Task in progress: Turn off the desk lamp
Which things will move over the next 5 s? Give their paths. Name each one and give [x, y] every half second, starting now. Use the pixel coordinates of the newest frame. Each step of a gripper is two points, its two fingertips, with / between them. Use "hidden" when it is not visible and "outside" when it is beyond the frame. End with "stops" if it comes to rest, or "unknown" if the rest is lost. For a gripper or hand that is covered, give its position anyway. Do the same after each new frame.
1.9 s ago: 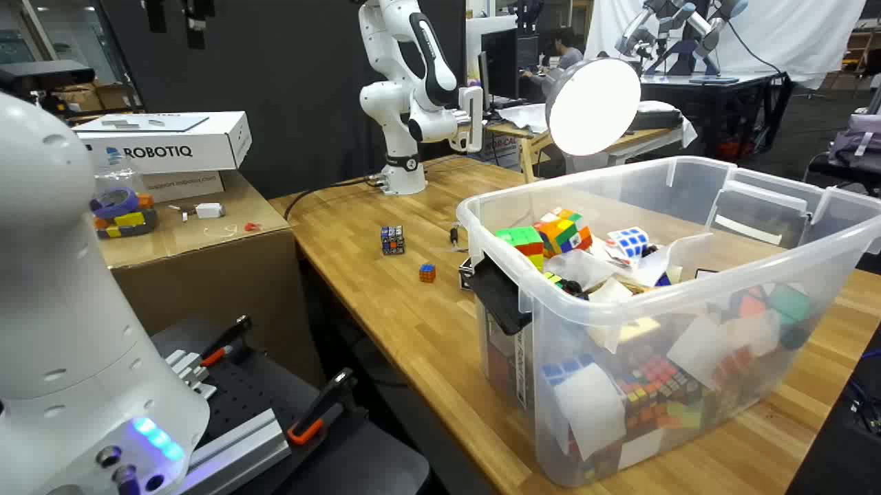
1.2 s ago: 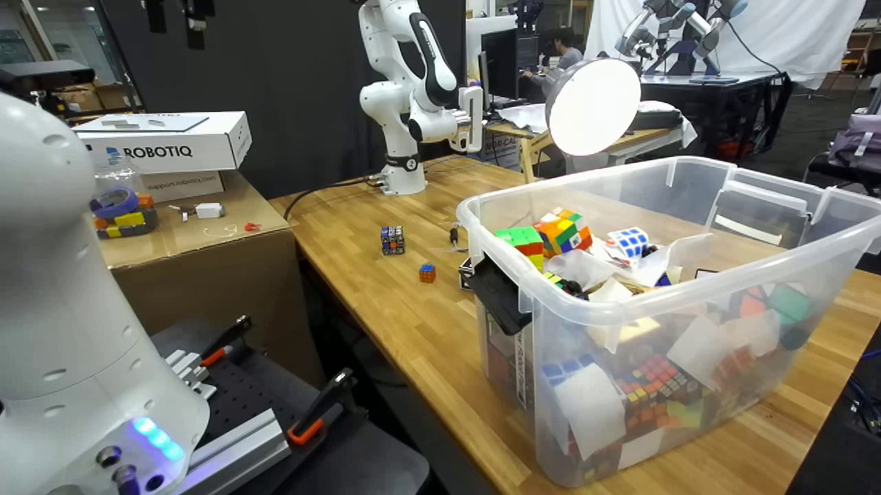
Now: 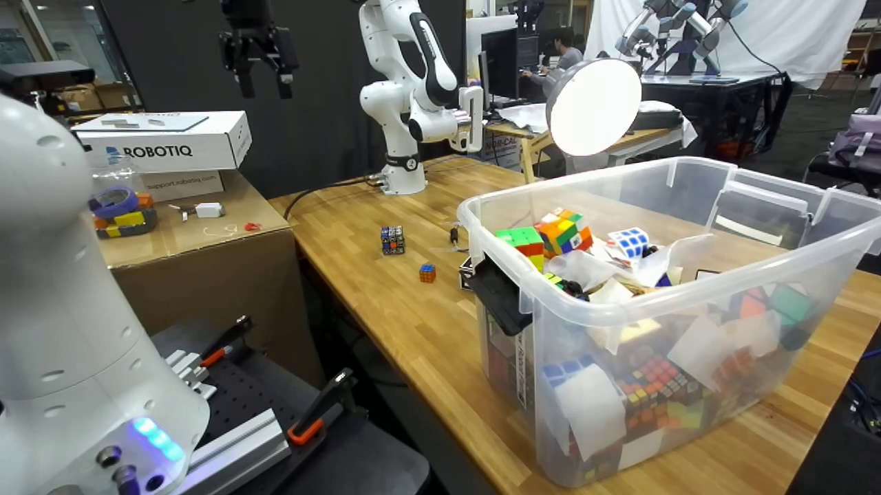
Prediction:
gripper: [287, 96]/[252, 96] [300, 104]/[266, 103] [304, 104]/[271, 103] [346, 123]/[315, 119] [382, 140]/[353, 138] [382, 139]/[353, 138] [394, 148]/[366, 147] [414, 172]/[386, 170] [418, 173]/[391, 171] [420, 173]/[394, 171] [436, 184]/[407, 183]

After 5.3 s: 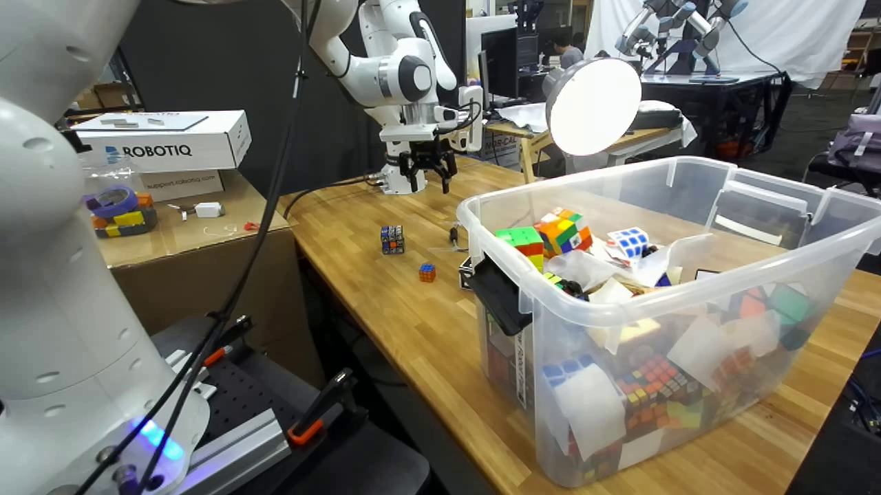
gripper: [446, 192]/[417, 191] [451, 196]/[422, 196] [450, 198]/[422, 197] [456, 208]/[430, 206] [457, 216]/[445, 214] [456, 215]/[456, 215] [450, 212]/[450, 212] [450, 218]/[450, 218] [449, 222]/[449, 222] [449, 223]/[449, 223] [449, 229]/[449, 229]

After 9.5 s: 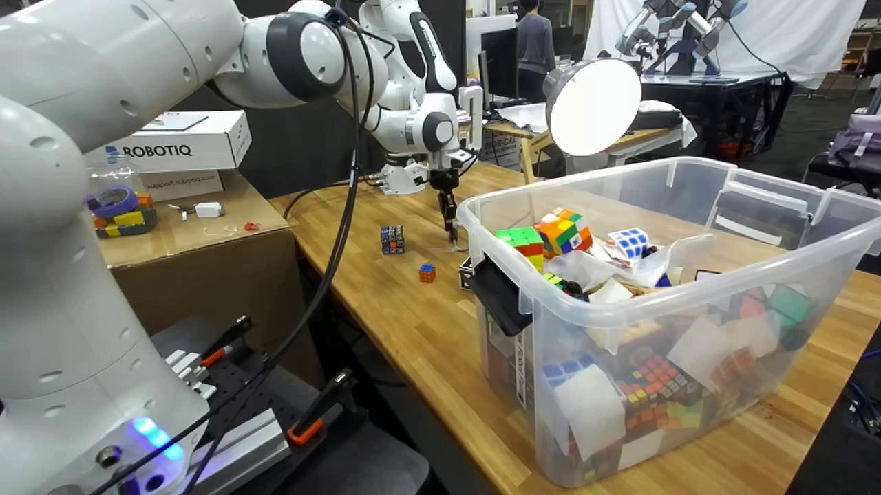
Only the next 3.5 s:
gripper: [449, 230]/[449, 229] [450, 231]/[450, 231] [450, 223]/[450, 223] [450, 196]/[449, 196] [439, 174]/[439, 174] [431, 162]/[431, 162] [417, 147]/[417, 147] [402, 148]/[400, 147]

